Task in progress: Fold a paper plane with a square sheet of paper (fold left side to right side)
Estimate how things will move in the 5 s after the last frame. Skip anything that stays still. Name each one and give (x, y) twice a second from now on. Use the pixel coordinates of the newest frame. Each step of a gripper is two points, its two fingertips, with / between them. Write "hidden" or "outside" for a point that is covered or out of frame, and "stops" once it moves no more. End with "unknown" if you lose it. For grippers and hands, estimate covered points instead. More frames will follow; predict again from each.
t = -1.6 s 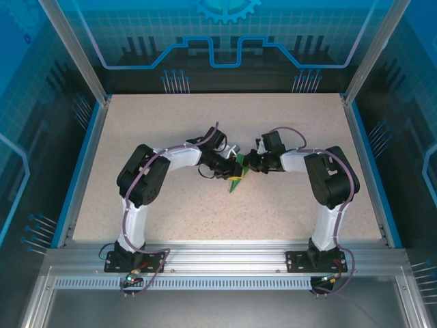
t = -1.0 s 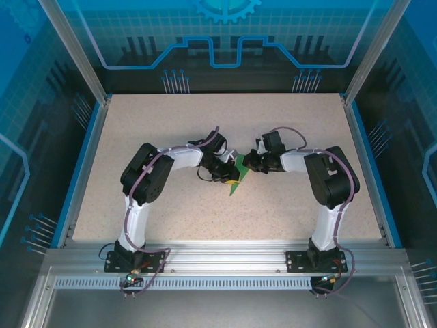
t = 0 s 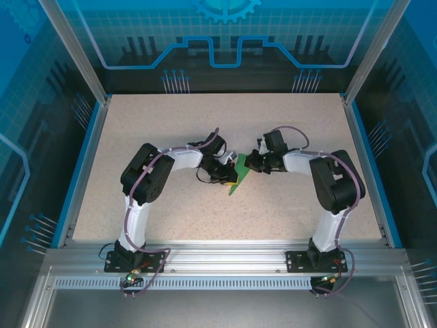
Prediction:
robot's right gripper: (245, 165)/(246, 165) (243, 173)/(244, 173) (240, 178)/(240, 178) (240, 176)/(241, 176) (242, 176)/(242, 176) (244, 174)/(244, 174) (247, 171)/(247, 171) (253, 165)/(253, 165) (258, 156)/(259, 156) (251, 160)/(252, 160) (251, 161)/(252, 162)

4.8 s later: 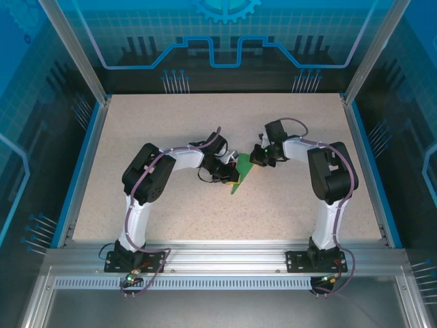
robot's left gripper: (238, 183)/(238, 183) (238, 183)/(238, 183) (238, 182)/(238, 182) (238, 183)/(238, 183) (238, 183)/(238, 183) (238, 184)/(238, 184) (237, 186)/(238, 186) (236, 191)/(237, 191) stops
robot's right gripper: (251, 162)/(252, 162) (252, 161)/(253, 161) (256, 156)/(256, 156) (265, 151)/(265, 151) (241, 162)/(242, 163) (241, 168)/(241, 168) stops

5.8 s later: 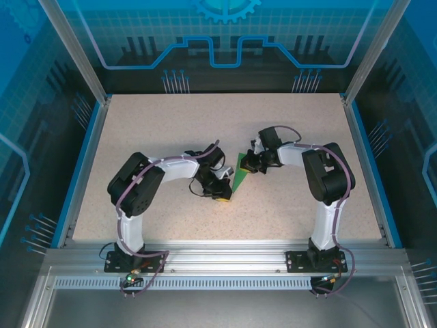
green paper plane: (242, 168) (242, 168) (243, 168) (244, 168) (245, 167) (245, 167) (244, 167) (235, 168) (227, 175) (236, 177) (237, 178)
robot's left gripper: (228, 200)/(229, 200) (235, 189)/(237, 189) (235, 193)/(237, 193) (231, 198)/(232, 197) (219, 177)/(227, 177) (202, 167)/(215, 167) (196, 163)/(211, 162) (180, 154)/(201, 153) (177, 154)/(199, 152) stops
robot's right gripper: (241, 168)/(241, 168) (241, 168)/(241, 168) (241, 168)/(242, 168) (241, 168)/(242, 168) (244, 150)/(256, 154) (240, 163)/(254, 169) (247, 171)/(247, 171) (231, 162)/(231, 162) (240, 181)/(240, 181) (245, 180)/(248, 181) (237, 176)/(251, 175)

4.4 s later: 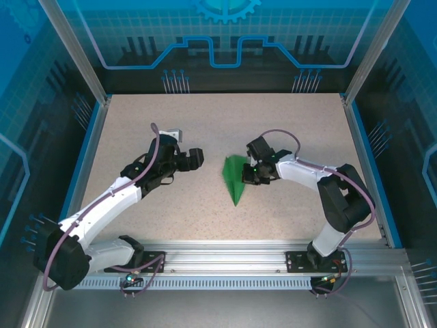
green paper plane: (236, 177) (236, 177) (237, 178) (237, 175) (241, 163) (251, 149) stops
robot's left gripper: (177, 155)/(199, 154) (176, 155)/(199, 154) (174, 154)/(197, 152) (174, 154)/(197, 152) (174, 154)/(197, 153) (176, 155)/(199, 154) (177, 156)/(200, 155) (177, 155)/(200, 154) (173, 154)/(197, 152) (156, 146)/(180, 141) (133, 147)/(159, 143)
robot's right gripper: (245, 180)/(245, 180) (244, 177)/(255, 177) (232, 186)/(247, 184) (234, 188)/(241, 187) (241, 169)/(242, 169) (248, 157)/(249, 157) (247, 161)/(251, 161) (247, 161)/(254, 161) (249, 160)/(260, 159) (278, 150)/(305, 152) (297, 165)/(322, 168)

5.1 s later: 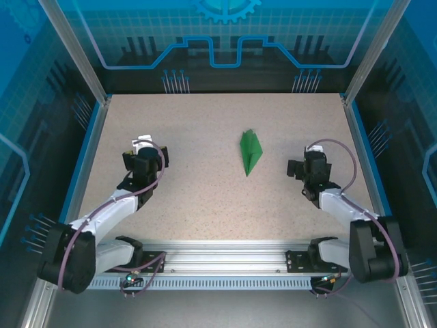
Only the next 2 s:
robot's left gripper: (132, 152)/(158, 148) (134, 155)/(158, 153) (141, 153)/(164, 152) stops
robot's right gripper: (295, 163)/(320, 165) (287, 152)/(310, 151) stops

